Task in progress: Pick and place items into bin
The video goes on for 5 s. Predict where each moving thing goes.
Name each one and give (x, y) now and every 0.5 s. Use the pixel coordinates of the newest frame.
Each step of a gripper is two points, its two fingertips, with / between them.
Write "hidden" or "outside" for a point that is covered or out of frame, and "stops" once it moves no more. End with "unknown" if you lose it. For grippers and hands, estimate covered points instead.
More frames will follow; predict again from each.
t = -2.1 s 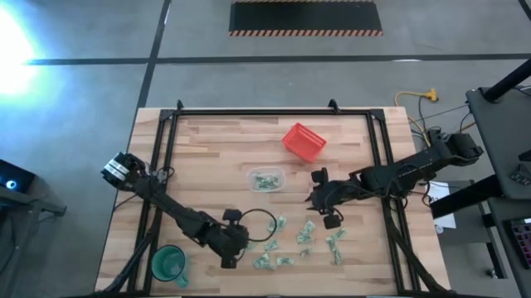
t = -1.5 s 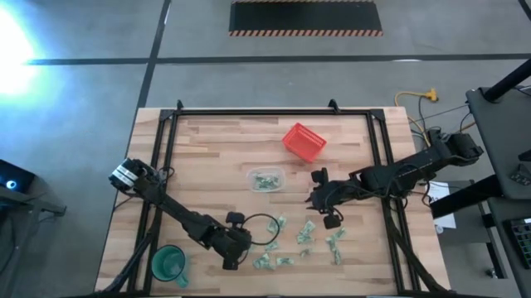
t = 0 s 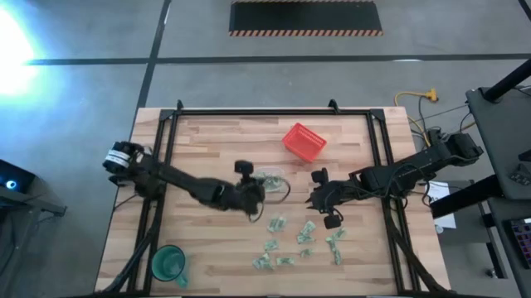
green wrapped candy: (304, 238) (304, 238) (304, 238) (304, 238) (304, 238) (304, 238) (302, 238) (296, 223) (286, 196) (278, 181) (275, 178)
robot's left gripper: (263, 179)/(263, 179) (264, 176)/(264, 176) (264, 173)/(264, 176) (261, 174)/(261, 179) (260, 175)/(260, 180) (260, 175)/(260, 180) (260, 175)/(260, 180) (260, 175)/(260, 180) (247, 168)/(248, 173) (237, 182)/(239, 187) (236, 182)/(237, 188)
robot's right gripper: (307, 207)/(306, 203) (307, 207)/(306, 203) (308, 207)/(307, 204) (313, 229)/(311, 225) (309, 237)/(308, 233) (307, 238)/(306, 234) (308, 235)/(308, 235) (296, 225)/(296, 225) (288, 190)/(288, 190) (279, 177)/(279, 176) (279, 173)/(279, 173)

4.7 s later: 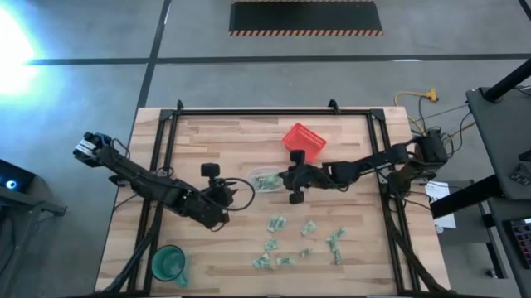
robot's left gripper: (236, 182)/(237, 187) (237, 183)/(238, 188) (257, 213)/(256, 218) (273, 219)/(272, 225) (277, 213)/(274, 226) (276, 212)/(273, 227) (276, 211)/(274, 225) (274, 215)/(273, 223) (272, 218)/(272, 218) (274, 211)/(274, 211) (266, 178)/(266, 178)
robot's right gripper: (279, 174)/(279, 174) (279, 173)/(279, 173) (293, 182)/(293, 181) (311, 188)/(311, 188) stops

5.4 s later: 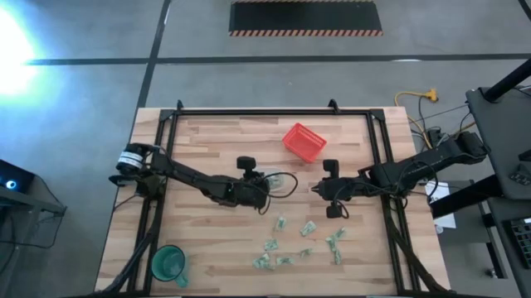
green wrapped candy: (280, 223) (280, 223) (280, 223) (280, 223) (280, 223) (280, 223) (280, 223) (281, 222) (276, 201) (270, 176) (269, 178)
robot's left gripper: (263, 173)/(263, 173) (262, 170)/(264, 175) (257, 179)/(258, 186) (246, 194)/(247, 203) stops
robot's right gripper: (312, 189)/(312, 189) (311, 191)/(311, 191) (301, 218)/(301, 218) (285, 225)/(284, 223) (283, 231)/(279, 223) (282, 227)/(278, 219) (283, 224)/(280, 220) (282, 221)/(282, 221) (279, 196)/(279, 196) (274, 176)/(274, 176) (272, 179)/(272, 176)

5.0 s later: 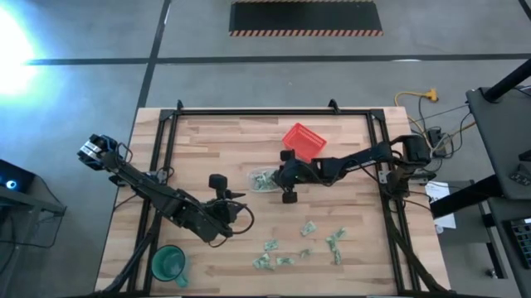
green wrapped candy: (261, 261) (261, 261) (261, 261) (261, 261) (261, 261) (261, 260) (262, 260) (262, 260) (261, 253) (260, 246) (260, 235)
robot's left gripper: (245, 194)/(246, 202) (247, 198)/(247, 206) (252, 224)/(250, 233) (251, 256)/(248, 264) (254, 260)/(252, 268) (258, 255)/(256, 263) (260, 258)/(258, 266) (261, 258)/(259, 266) (261, 259)/(259, 267) (259, 261)/(259, 261) (255, 235)/(255, 235)
robot's right gripper: (272, 179)/(272, 176) (275, 180)/(275, 172) (293, 198)/(291, 190) (301, 212)/(299, 205) stops

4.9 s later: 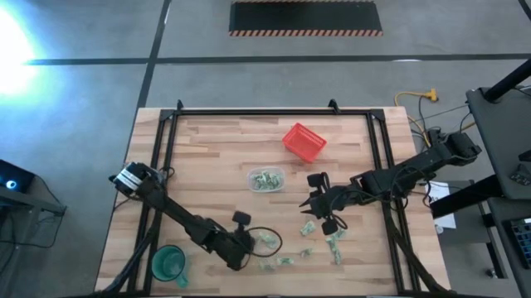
green wrapped candy: (260, 240) (261, 214) (262, 171) stops
green wrapped candy: (308, 228) (308, 228) (308, 228) (308, 228) (308, 228) (308, 228) (308, 228) (308, 228) (307, 227) (306, 222) (291, 196)
robot's left gripper: (255, 241)/(255, 242) (259, 215)/(259, 215) (258, 169)/(258, 169) (259, 172)/(259, 173) (258, 170)/(259, 177) (256, 176)/(257, 184) (248, 203)/(248, 212) stops
robot's right gripper: (301, 211)/(300, 207) (301, 211)/(300, 207) (302, 211)/(301, 207) (303, 211)/(302, 207) (306, 219)/(305, 214) (311, 235)/(309, 231) (308, 235)/(305, 227) (309, 234)/(306, 224) (309, 230)/(307, 224) (306, 225)/(306, 224) (288, 195)/(288, 194)

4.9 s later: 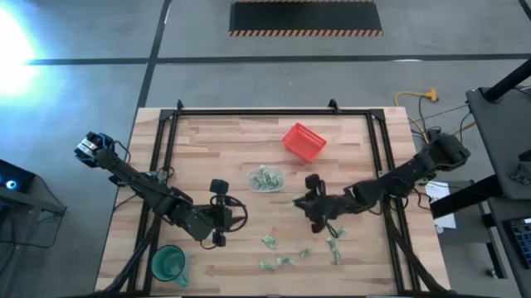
green wrapped candy: (294, 202) (280, 171) (273, 172) (268, 174) stops
robot's left gripper: (245, 205)/(245, 215) (245, 205)/(245, 215) (245, 205)/(245, 215) (245, 205)/(245, 215) (250, 218)/(249, 227) (262, 239)/(258, 248) (270, 234)/(266, 242) (272, 236)/(269, 243) (271, 238)/(267, 246) (272, 236)/(268, 243) (271, 235)/(270, 236)
robot's right gripper: (293, 202)/(293, 200) (281, 172)/(282, 171) (271, 172)/(271, 171) (272, 177)/(272, 171) (289, 184)/(289, 174) (309, 207)/(306, 198) (318, 214)/(315, 206) stops

